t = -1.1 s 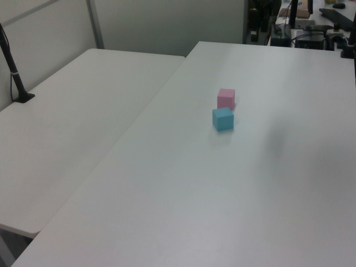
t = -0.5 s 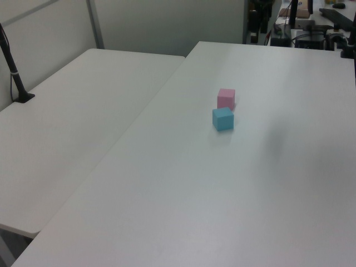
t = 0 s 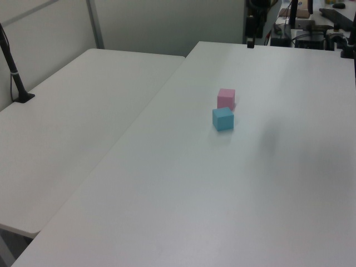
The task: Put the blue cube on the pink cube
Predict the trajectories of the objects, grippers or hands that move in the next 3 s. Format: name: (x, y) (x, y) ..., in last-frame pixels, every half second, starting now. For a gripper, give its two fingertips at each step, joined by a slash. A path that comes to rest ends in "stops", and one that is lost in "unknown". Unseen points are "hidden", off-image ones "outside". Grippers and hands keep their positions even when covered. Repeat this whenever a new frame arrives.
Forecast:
blue cube: (223, 119) (223, 119) (223, 119) (222, 115) (227, 99) (231, 85) (229, 87)
black robot gripper: (250, 48)/(259, 38) (241, 78)/(244, 66) (230, 116)/(226, 100) (224, 118)/(223, 104) (225, 102)/(227, 92) (229, 89)/(233, 80) (226, 91)/(231, 82)

